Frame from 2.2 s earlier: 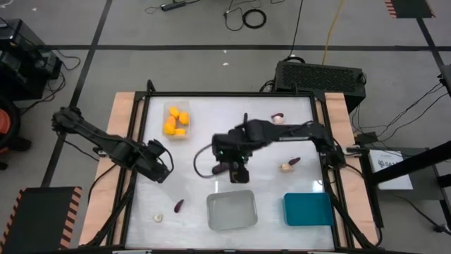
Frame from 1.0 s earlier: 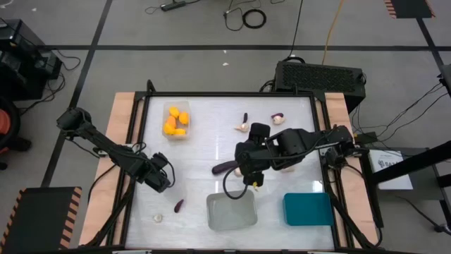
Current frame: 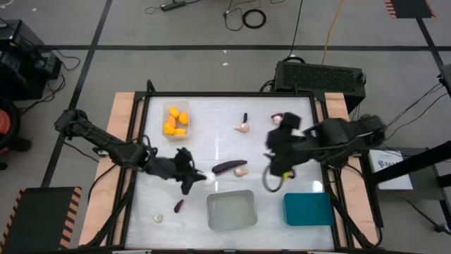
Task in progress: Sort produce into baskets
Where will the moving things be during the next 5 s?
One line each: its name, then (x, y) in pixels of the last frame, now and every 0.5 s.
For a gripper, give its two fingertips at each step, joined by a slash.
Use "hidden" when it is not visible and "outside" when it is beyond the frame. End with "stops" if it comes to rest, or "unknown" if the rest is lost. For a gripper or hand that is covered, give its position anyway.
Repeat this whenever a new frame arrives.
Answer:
large white garlic bulb: (209, 178) (229, 190) (236, 206) (235, 215) (241, 216) (240, 209) (239, 202) stops
robot's left gripper: (205, 175)/(206, 177) (226, 186)/(227, 188) (236, 201)/(237, 203) (233, 210)/(234, 213) (224, 204)/(226, 210) (220, 197)/(221, 204) (181, 184)/(183, 193) (156, 209)/(157, 217) (154, 214)/(155, 223) (158, 216)/(159, 225) (162, 219)/(162, 223)
robot's right gripper: (266, 152)/(272, 133) (282, 164)/(288, 149) (284, 174)/(287, 157) (282, 175)/(284, 157) (277, 167)/(281, 150) (267, 153)/(273, 138) (255, 156)/(263, 141) (252, 161)/(259, 146) (249, 157)/(256, 142) stops

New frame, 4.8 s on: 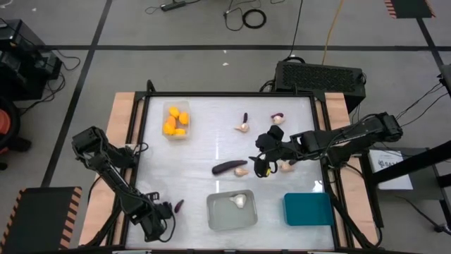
small white garlic bulb: hidden hidden hidden hidden (223, 211) (224, 205) stops
beige garlic bulb: (285, 167) (285, 167) (285, 167) hidden hidden hidden hidden hidden (240, 174) (232, 189) (228, 204)
robot's left gripper: (160, 218)/(160, 224) (178, 213)/(178, 218) (219, 185)/(219, 190) (224, 202)/(222, 207) (225, 201)/(222, 209) (230, 191)/(228, 203) (200, 164)/(201, 175) (180, 139)/(183, 149) (193, 157)/(194, 166) (194, 160)/(194, 169) (194, 162)/(193, 172)
robot's right gripper: (249, 157)/(256, 142) (249, 159)/(256, 146) (264, 166)/(273, 154) (279, 166)/(289, 154) (283, 171)/(292, 160) (280, 171)/(289, 160) (280, 175)/(287, 165) (272, 174)/(277, 170) (242, 175)/(243, 173) (228, 198)/(230, 193) (220, 206)/(224, 198)

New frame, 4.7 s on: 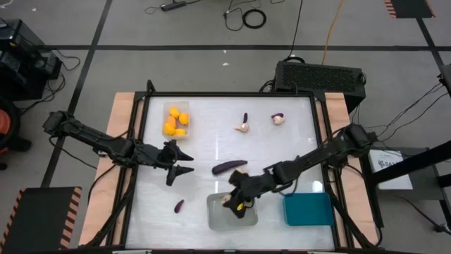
beige garlic bulb: (228, 199) (228, 207) (228, 216) stops
robot's left gripper: (194, 160)/(194, 170) (194, 163)/(194, 172) (195, 158)/(196, 168) (196, 153)/(197, 161) (198, 149)/(200, 157) (213, 155)/(214, 164) (216, 156)/(216, 165) (216, 157)/(216, 165) (214, 158)/(215, 167) (214, 154)/(216, 163) (214, 158)/(214, 168)
robot's right gripper: (223, 206)/(226, 199) (221, 205)/(224, 197) (230, 173)/(236, 167) (234, 171)/(240, 164) (235, 173)/(243, 163) (238, 174)/(246, 164) (240, 172)/(248, 162) (247, 170)/(252, 165) (246, 172)/(250, 168) (229, 176)/(232, 171) (230, 197)/(232, 191)

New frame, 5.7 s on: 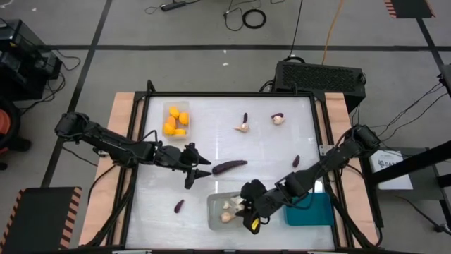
beige garlic bulb: (239, 208) (239, 213) (239, 215) (239, 215) (239, 215) (239, 215) (239, 215) (239, 215) hidden (239, 216) (240, 219)
beige garlic bulb: (243, 128) (243, 128) (243, 128) (243, 128) (243, 128) (243, 128) hidden hidden (233, 202) (234, 207) (230, 205)
robot's left gripper: (211, 164)/(212, 174) (211, 163)/(212, 173) (211, 162)/(212, 172) (209, 153)/(214, 158) (211, 155)/(216, 156) (214, 151)/(218, 151) (216, 160)/(220, 164) (205, 167)/(207, 175) (205, 170)/(205, 179) (203, 171)/(203, 180) (204, 163)/(206, 171)
robot's right gripper: (236, 214)/(238, 208) (236, 215)/(239, 204) (237, 191)/(241, 180) (242, 133)/(246, 123) (243, 132)/(246, 118) (241, 136)/(243, 122) (241, 129)/(245, 123) (232, 147)/(235, 144) (232, 204)/(234, 199) (240, 216)/(243, 205) (250, 174)/(254, 163)

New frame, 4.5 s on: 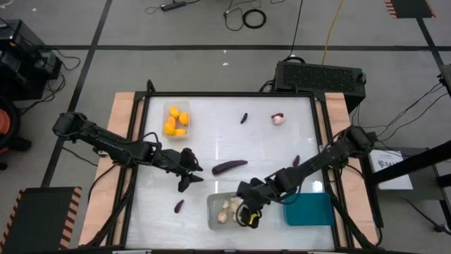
pinkish garlic bulb: (278, 120) (278, 120) (278, 120) (278, 120) hidden hidden hidden hidden (238, 190) (246, 198) (249, 208)
robot's left gripper: (203, 171)/(203, 180) (204, 163)/(206, 171) (203, 158)/(208, 163) (203, 158)/(208, 161) (203, 157)/(208, 160) (202, 157)/(207, 160) (202, 159)/(207, 163) (201, 164)/(206, 170) stops
robot's right gripper: (240, 216)/(243, 205) (250, 174)/(254, 163) (267, 113)/(276, 105) (270, 114)/(280, 107) (272, 123)/(282, 117) (274, 126)/(282, 121) (276, 128)/(277, 127) (259, 148)/(259, 148) (239, 193)/(239, 193) (245, 212)/(246, 211) (249, 209)/(253, 205)

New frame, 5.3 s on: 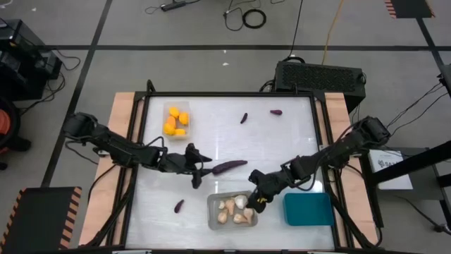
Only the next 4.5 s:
long purple eggplant: (229, 167) (229, 167) (229, 167) (229, 167) (234, 166) (254, 161) (276, 173) (300, 183) (307, 200) (310, 203)
robot's left gripper: (212, 161)/(215, 170) (225, 157)/(228, 167) (223, 159)/(227, 173) (223, 163)/(226, 175) (226, 166)/(227, 173) (248, 161)/(250, 168) (266, 171)/(267, 179) (292, 183)/(293, 190) (295, 203)/(296, 210) (300, 204)/(301, 213)
robot's right gripper: (246, 207)/(250, 202) (249, 199)/(252, 193) (257, 177)/(260, 171) (261, 170)/(264, 163) (263, 164)/(267, 157) (269, 156)/(273, 150) (269, 151)/(272, 145) (291, 154)/(291, 148) (288, 152)/(288, 146) (281, 155)/(282, 149)

